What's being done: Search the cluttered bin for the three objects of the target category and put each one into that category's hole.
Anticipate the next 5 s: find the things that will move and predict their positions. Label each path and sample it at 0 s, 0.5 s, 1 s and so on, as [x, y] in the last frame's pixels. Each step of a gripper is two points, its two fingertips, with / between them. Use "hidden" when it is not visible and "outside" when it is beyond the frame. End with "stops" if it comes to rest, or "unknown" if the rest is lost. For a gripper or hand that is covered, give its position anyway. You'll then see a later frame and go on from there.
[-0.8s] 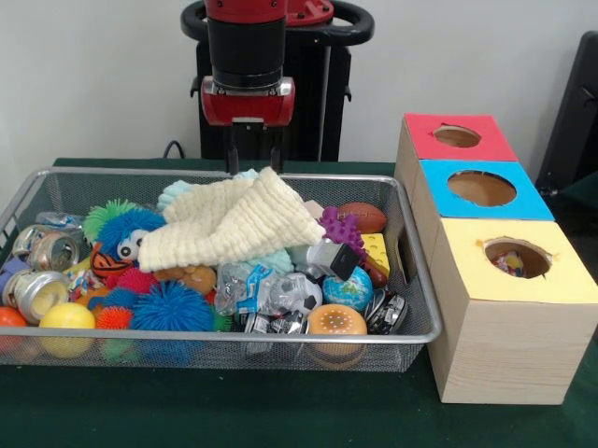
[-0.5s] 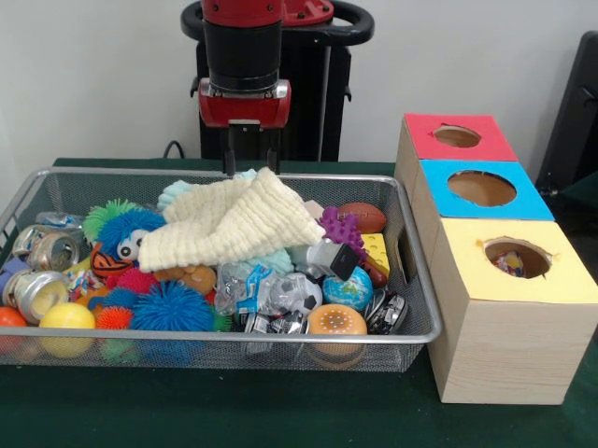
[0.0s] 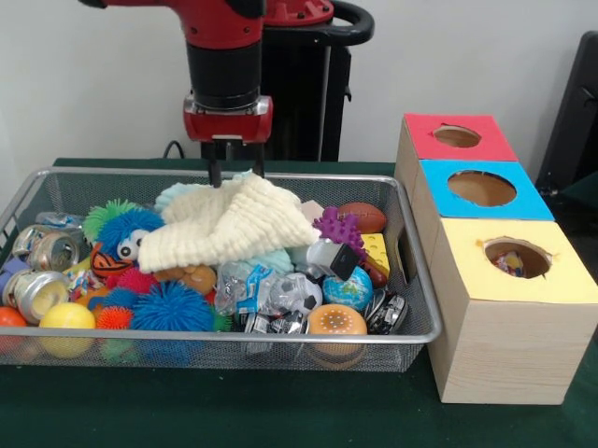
cream knitted cloth: [228, 225] [213, 225] [204, 224] [207, 224] stops
gripper: [254, 184]/[222, 184] [215, 193]/[185, 192] [194, 198]/[164, 197] [192, 202]/[160, 201] [184, 163]/[152, 163] [178, 148]/[144, 148] [168, 178]/[132, 178] [155, 206]/[117, 207] [127, 229]/[89, 230] [106, 260]/[69, 261] [112, 276]/[75, 277]

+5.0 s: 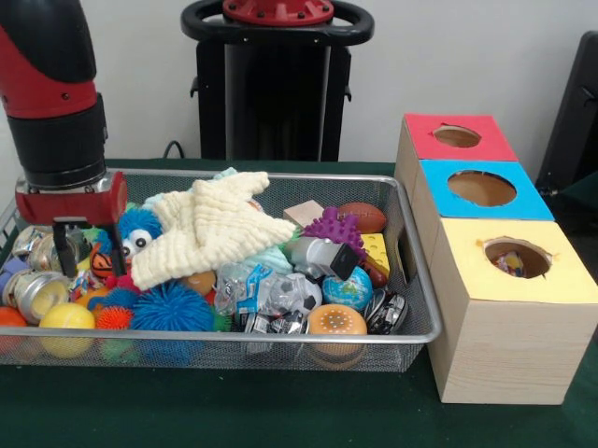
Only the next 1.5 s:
gripper: [117, 280]/[81, 281] [128, 289]/[92, 291] [130, 292]/[94, 294] [120, 285]/[85, 289]

